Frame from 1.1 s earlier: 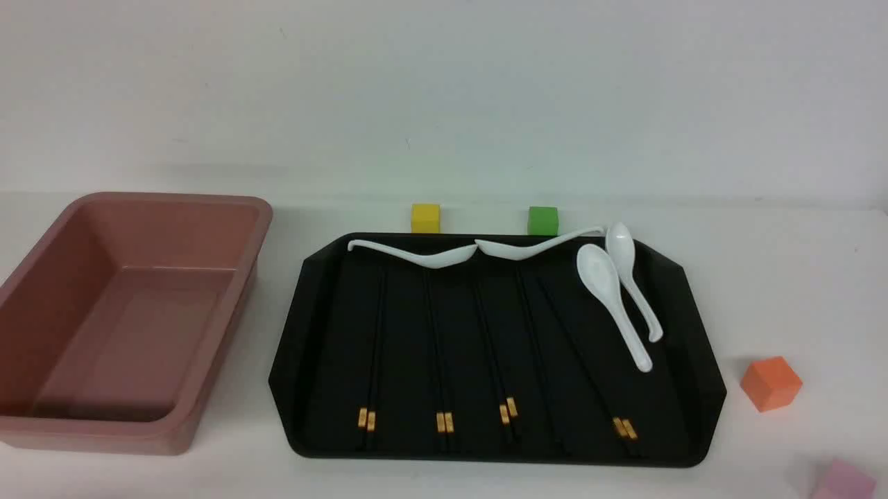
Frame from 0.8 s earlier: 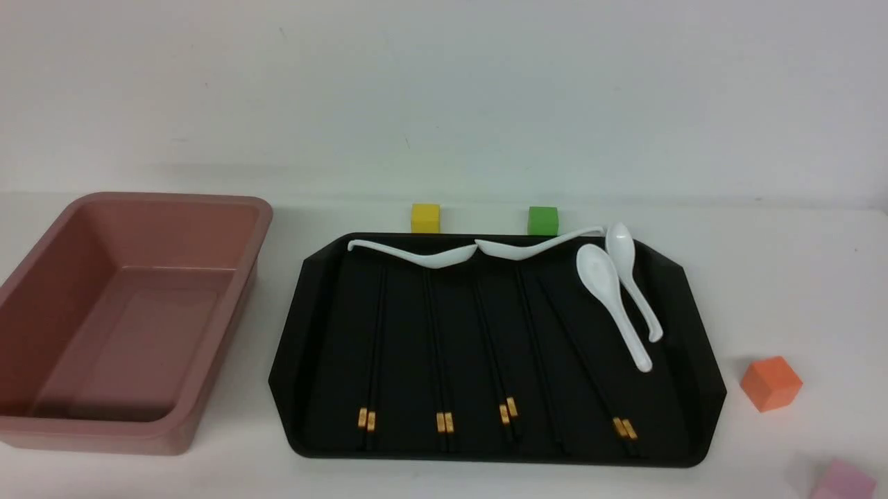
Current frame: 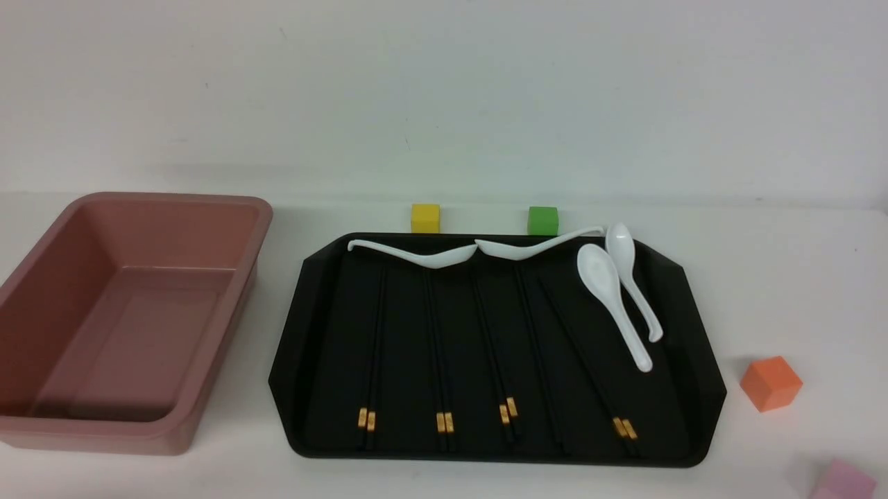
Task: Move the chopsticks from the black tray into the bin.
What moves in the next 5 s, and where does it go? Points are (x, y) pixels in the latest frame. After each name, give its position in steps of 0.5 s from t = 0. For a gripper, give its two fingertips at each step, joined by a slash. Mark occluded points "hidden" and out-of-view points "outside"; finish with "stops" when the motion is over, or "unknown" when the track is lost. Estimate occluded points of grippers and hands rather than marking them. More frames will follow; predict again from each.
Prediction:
black chopstick with gold band: (370, 356) (370, 356) (370, 356) (370, 356) (370, 356) (370, 356) (371, 344) (371, 328) (351, 310) (197, 283) (110, 290)
black chopstick with gold band: (377, 358) (377, 358) (377, 358) (377, 358) (377, 358) (377, 358) (378, 346) (379, 330) (359, 312) (204, 284) (128, 286)
robot's left gripper: outside outside outside outside (275, 422)/(275, 422) (357, 395)/(360, 395) (357, 384)/(392, 381) (359, 397)/(377, 396) (362, 334)/(376, 332) (102, 255)/(120, 251) (119, 315)/(135, 309)

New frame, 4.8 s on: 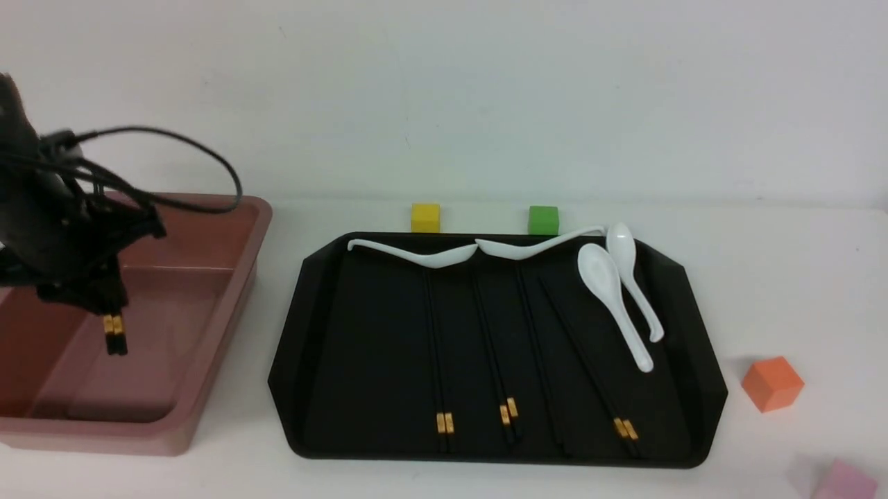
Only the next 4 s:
black chopstick with gold band: (104, 268) (118, 325) (128, 363) stops
black chopstick with gold band: (111, 268) (153, 314) (180, 345) stops
robot's left gripper: (107, 300)/(122, 295) (112, 297)/(141, 287) (92, 265)/(92, 265) (87, 396)/(87, 396) (36, 434)/(36, 434) outside outside stops

